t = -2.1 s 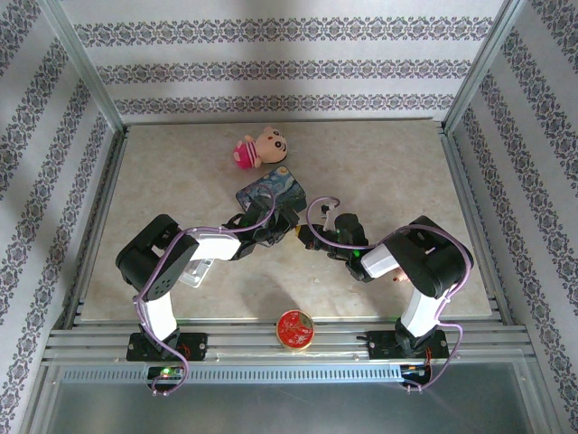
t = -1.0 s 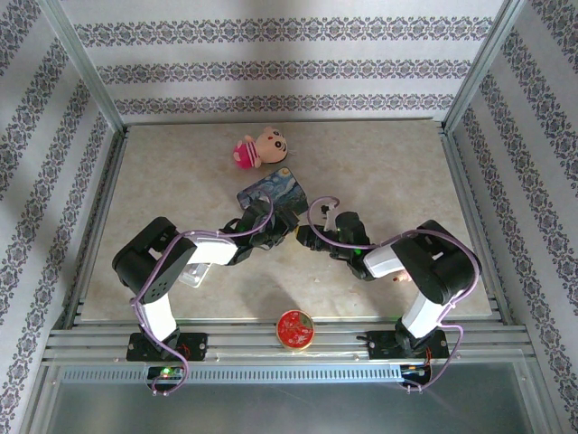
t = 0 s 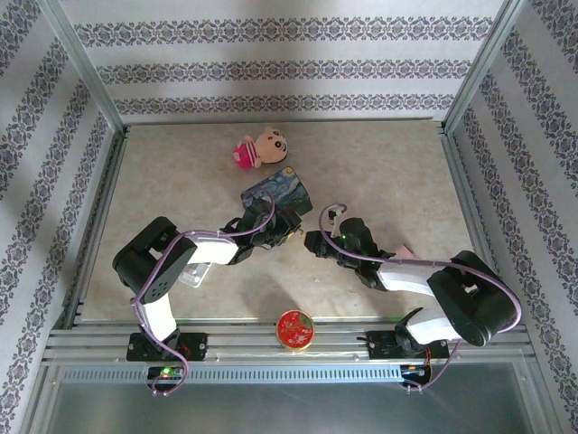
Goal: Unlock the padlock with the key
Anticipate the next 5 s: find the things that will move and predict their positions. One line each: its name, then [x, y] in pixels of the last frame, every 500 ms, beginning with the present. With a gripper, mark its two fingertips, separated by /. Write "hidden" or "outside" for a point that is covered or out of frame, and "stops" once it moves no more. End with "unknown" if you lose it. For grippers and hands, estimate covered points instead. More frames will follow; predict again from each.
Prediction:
small silver key: [302, 234] hidden hidden hidden hidden hidden hidden hidden hidden hidden [292, 241]
robot's left gripper: [296, 227]/[300, 222] [296, 227]/[300, 222] [296, 227]/[301, 222] [293, 233]/[303, 222] [281, 246]/[301, 229] [277, 236]/[294, 224] [282, 228]/[295, 219] [285, 226]/[295, 218] [288, 220]/[290, 219] [289, 219]/[289, 219] [286, 228]/[286, 228]
robot's right gripper: [305, 236]/[310, 237] [300, 233]/[305, 233] [301, 233]/[301, 233] [298, 236]/[298, 236] [297, 236]/[297, 236] [296, 234]/[296, 234] [295, 231]/[295, 231] [293, 230]/[293, 230] [294, 228]/[295, 228] [295, 225]/[300, 229] [301, 234]/[309, 235]

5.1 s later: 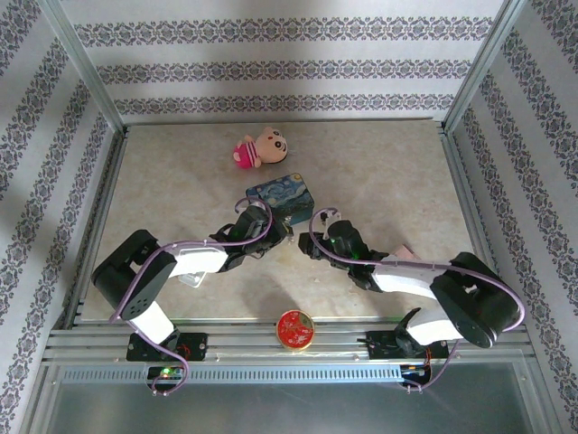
robot's right gripper: [301, 236]/[308, 236] [307, 233]/[309, 233] [295, 235]/[296, 235] [293, 234]/[294, 234] [294, 232]/[294, 232] [294, 230]/[297, 231] [296, 237]/[300, 236] [294, 246]/[301, 243] [290, 245]/[300, 241] [291, 243]/[297, 240] [293, 239]/[295, 238]

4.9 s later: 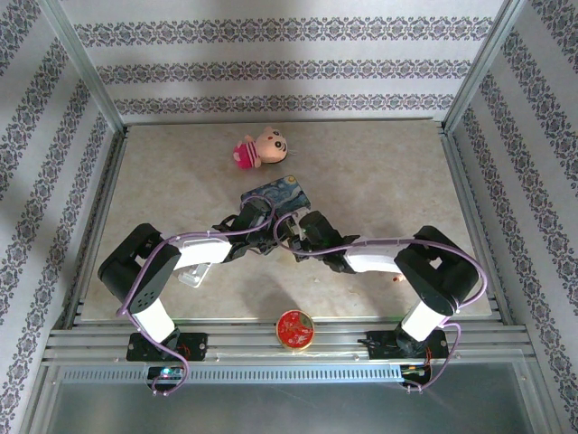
robot's left gripper: [290, 234]/[290, 234] [292, 231]/[292, 231] [293, 231]/[293, 231] [289, 238]/[293, 234] [278, 240]/[290, 227] [255, 236]/[276, 220] [215, 222]/[243, 209] [217, 224]/[246, 215] [224, 230]/[253, 222] [225, 233]/[253, 225] [225, 235]/[254, 228]

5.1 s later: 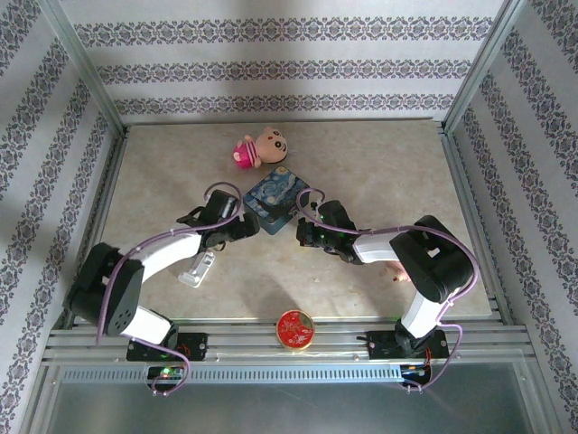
robot's left gripper: [224, 233]/[252, 225] [237, 213]/[265, 205] [237, 217]/[265, 210] stops
robot's right gripper: [298, 232]/[298, 232] [298, 231]/[298, 231] [299, 229]/[299, 229] [298, 228]/[300, 228] [298, 227]/[302, 228] [301, 226]/[301, 226] [299, 222]/[299, 222] [297, 221]/[297, 221] stops

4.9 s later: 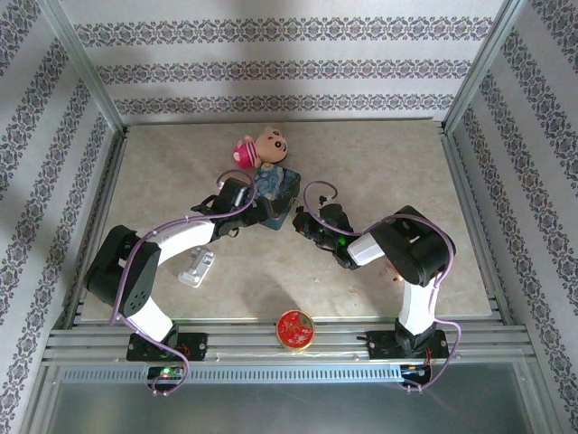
blue Starry Night tin box: [275, 196] [275, 196] [275, 196] [275, 196] [276, 195] [293, 192] stops
small metal padlock: [297, 205] [297, 204] [297, 203] [299, 203] [300, 202] [318, 197] [321, 198] stops
robot's left gripper: [237, 218]/[265, 210] [237, 218]/[265, 210] [238, 219]/[265, 210] [238, 219]/[265, 210] [238, 220]/[264, 212] [227, 239]/[253, 231] [227, 235]/[255, 226] [255, 204]/[285, 198] [258, 204]/[282, 202] stops
robot's right gripper: [295, 217]/[295, 217] [295, 217]/[295, 217] [296, 215]/[296, 215] [296, 213]/[296, 213] [300, 212]/[300, 212] [317, 206]/[317, 206] [320, 209]/[320, 209] [318, 211]/[318, 211] [317, 212]/[317, 212] [317, 208]/[317, 208] [321, 204]/[321, 204]

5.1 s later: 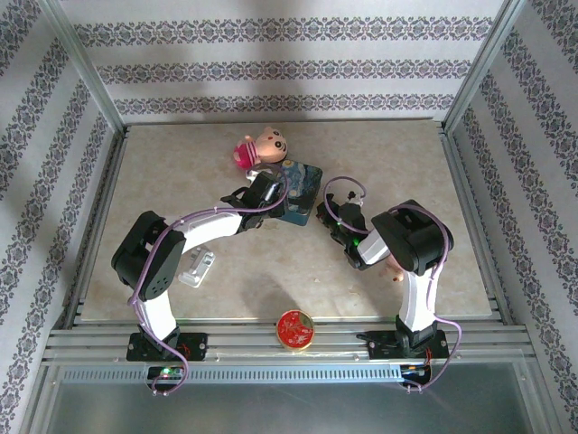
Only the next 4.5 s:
blue Starry Night tin box: [295, 193] [291, 194] [275, 202] [270, 204] [271, 204] [276, 202] [281, 200] stops
small metal padlock: [323, 198] [327, 193] [334, 195] [334, 202] [333, 211] [334, 213] [334, 214] [337, 216] [343, 217] [344, 217]
robot's left gripper: [263, 205]/[280, 203] [258, 206]/[273, 205] [234, 212]/[247, 209] [220, 214]/[247, 202] [237, 225]/[262, 210] [244, 216]/[265, 204] [249, 192]/[268, 181] [252, 185]/[270, 173] [237, 178]/[258, 164] [198, 190]/[222, 174]
robot's right gripper: [322, 203]/[322, 203] [326, 198]/[326, 198] [333, 207]/[333, 207] [335, 218]/[335, 218] [335, 227]/[335, 227] [331, 227]/[331, 227] [331, 230]/[331, 230] [337, 227]/[337, 227] [344, 229]/[345, 229] [342, 229]/[351, 232]

